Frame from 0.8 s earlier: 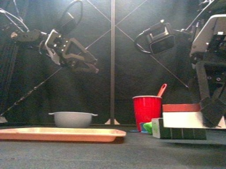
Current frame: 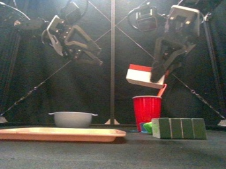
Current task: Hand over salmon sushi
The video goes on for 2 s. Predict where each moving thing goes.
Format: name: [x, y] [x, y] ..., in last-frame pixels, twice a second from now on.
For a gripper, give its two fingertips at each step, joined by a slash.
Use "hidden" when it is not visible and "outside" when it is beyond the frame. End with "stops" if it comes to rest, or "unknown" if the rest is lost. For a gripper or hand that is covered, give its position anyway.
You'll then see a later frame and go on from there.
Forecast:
salmon sushi toy: [146, 76] [134, 75] [128, 72] stops
left gripper: [101, 50]/[102, 64] [97, 47]/[100, 59] [105, 52]/[107, 64] [114, 61]/[114, 70] [122, 67]/[119, 72]
right gripper: [153, 82]/[163, 78] [139, 82]/[148, 79] [133, 80]/[141, 78] stops

